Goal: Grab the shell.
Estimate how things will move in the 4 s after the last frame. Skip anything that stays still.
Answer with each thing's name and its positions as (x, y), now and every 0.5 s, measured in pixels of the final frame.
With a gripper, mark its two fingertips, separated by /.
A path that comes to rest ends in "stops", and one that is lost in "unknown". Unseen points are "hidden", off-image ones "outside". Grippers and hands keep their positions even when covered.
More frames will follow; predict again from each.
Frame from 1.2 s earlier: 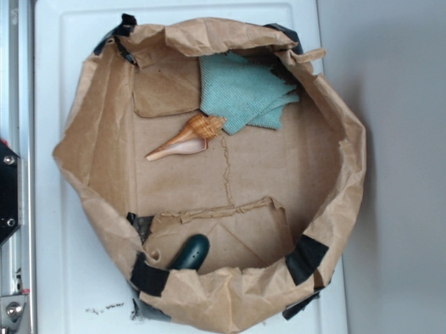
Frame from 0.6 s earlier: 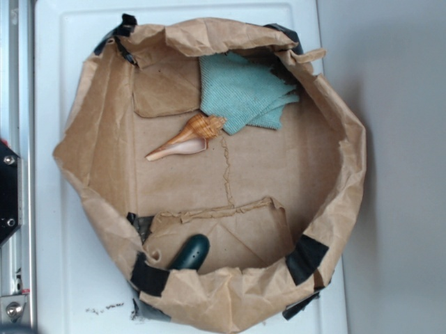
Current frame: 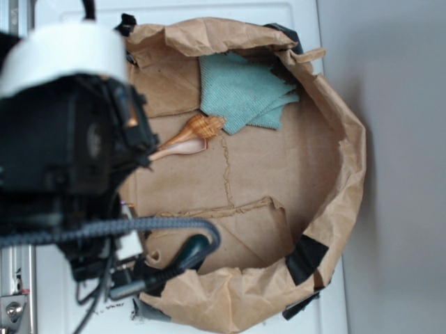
robot's right gripper: (98, 119)/(134, 214) (102, 120)/(139, 214) (210, 127)/(249, 197) (193, 112)/(223, 176) (201, 106)/(235, 161) (201, 107)/(235, 162) (184, 92)/(212, 142) (195, 105)/(220, 142) (199, 111)/(225, 144)

